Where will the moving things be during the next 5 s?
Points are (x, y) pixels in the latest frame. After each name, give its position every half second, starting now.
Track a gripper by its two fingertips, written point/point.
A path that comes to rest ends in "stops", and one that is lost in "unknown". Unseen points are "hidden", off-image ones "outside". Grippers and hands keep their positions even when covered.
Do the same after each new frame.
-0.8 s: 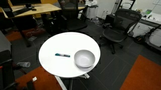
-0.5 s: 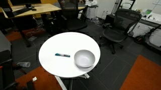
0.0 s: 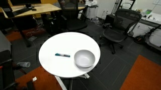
gripper: (12, 16)/(10, 11) (16, 17)/(14, 12) (31, 27)/(32, 19) (38, 40)/(40, 31) (47, 49)/(49, 40) (57, 52)/(59, 43) (60, 55)/(63, 47) (61, 57)/(64, 50) (62, 59)/(65, 52) (63, 59)/(65, 55) (64, 57)/(64, 56)

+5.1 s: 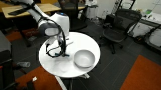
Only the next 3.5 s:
teal marker pen: (62, 55) (65, 46) (76, 39) (86, 41) (87, 47) (86, 52) (85, 57) (84, 61)
gripper: (64, 56)/(64, 55) (67, 47)/(67, 46) (79, 39)/(78, 38) (88, 41)/(88, 39) (89, 49)/(89, 47) (90, 53)/(91, 50) (91, 54)/(92, 47) (91, 54)/(92, 47)

